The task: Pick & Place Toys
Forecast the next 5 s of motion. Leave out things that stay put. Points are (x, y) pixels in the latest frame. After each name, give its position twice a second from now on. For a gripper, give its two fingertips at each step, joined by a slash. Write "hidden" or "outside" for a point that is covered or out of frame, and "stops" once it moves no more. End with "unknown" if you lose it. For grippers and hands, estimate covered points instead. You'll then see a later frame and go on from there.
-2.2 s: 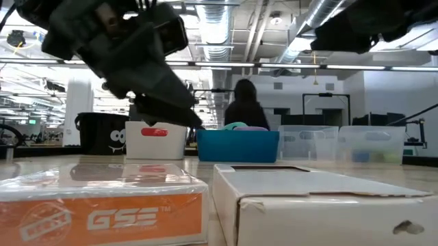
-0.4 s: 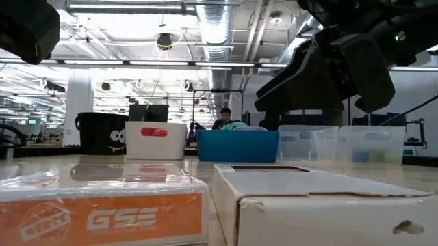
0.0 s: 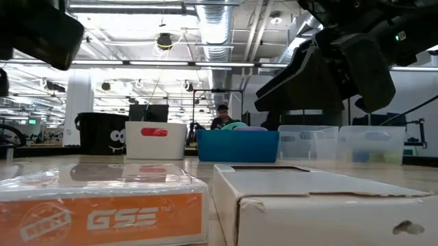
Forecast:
robot's left gripper: outside outside outside outside (134, 44)/(138, 29) outside outside outside outside outside outside
robot's right gripper: (256, 106)/(257, 97) (256, 106)/(257, 97) (256, 107)/(257, 98) (257, 109)/(258, 101) (254, 105)/(257, 97) outside outside outside outside outside outside

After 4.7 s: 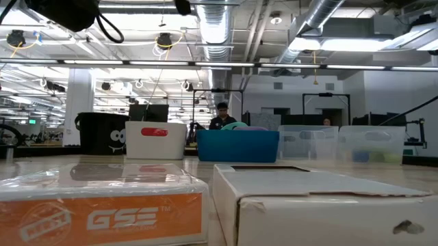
green toy: hidden hidden hidden (250, 1) hidden hidden hidden (375, 146) stops
robot's left gripper: outside outside outside (188, 10)/outside (188, 11)/outside (188, 11)/outside (187, 13)/outside (187, 14)/outside (187, 14)/outside (187, 14)/outside (136, 73)/(112, 28)
robot's right gripper: outside outside outside (268, 29)/(275, 25) (327, 53)/(334, 51) (334, 63)/(341, 62) (335, 64)/(342, 63) (335, 75)/(346, 73) (332, 75)/(344, 72) (318, 42)/(309, 55) (304, 73)/(294, 84)

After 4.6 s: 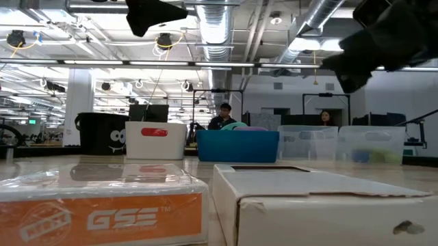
robot's left gripper: (187, 12)/outside (113, 89)/(91, 47) outside outside (4, 141)/outside (177, 9)/outside outside (57, 58)/outside outside outside outside
robot's right gripper: (334, 47)/(320, 63) (293, 82)/(284, 92) (247, 135)/(242, 134) (241, 138)/(236, 135) (244, 143)/(239, 140) stops

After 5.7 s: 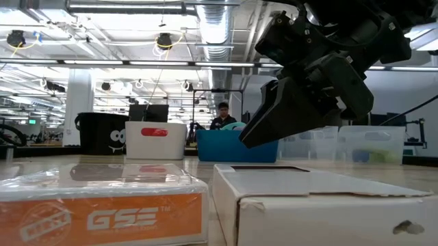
red toy block: hidden hidden hidden (139, 15) (174, 24) hidden hidden hidden hidden hidden hidden
robot's left gripper: outside outside outside (145, 11)/outside (184, 32)/(188, 22) outside outside outside outside outside outside
robot's right gripper: (244, 143)/(240, 140) (244, 143)/(239, 140) (242, 142)/(238, 139) (211, 88)/(217, 83) (210, 34)/(217, 29) outside outside outside outside outside outside

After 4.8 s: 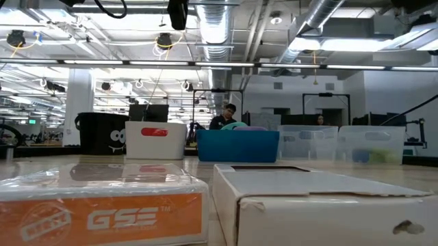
red toy block: hidden hidden hidden hidden hidden hidden hidden hidden (268, 33) hidden (335, 85)
robot's left gripper: outside outside outside outside outside outside outside outside (186, 6)/outside (184, 11)/outside (182, 12)/outside
robot's right gripper: outside outside outside outside outside outside outside (228, 2)/outside (275, 39)/(285, 32) (323, 61)/(335, 58) (337, 85)/(349, 80)

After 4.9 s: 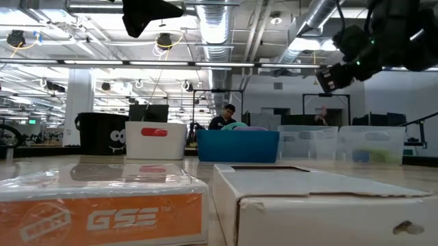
red toy block: (330, 77) (353, 118) (354, 139) (354, 148) stops
robot's left gripper: (183, 13)/outside (181, 10)/outside (181, 11)/outside (195, 16)/outside (185, 56)/(156, 37) (148, 45)/(83, 43) (155, 66)/(65, 71) (156, 164)/(47, 191) (150, 136)/(20, 160) (173, 104)/(43, 123) (179, 121)/(47, 141)
robot's right gripper: (335, 81)/(347, 75) (338, 92)/(356, 84) (313, 81)/(334, 81) (358, 35)/(328, 73) outside/(327, 19) outside/(306, 36) (298, 27)/(290, 55) (293, 31)/(288, 60) (292, 34)/(288, 62) stops

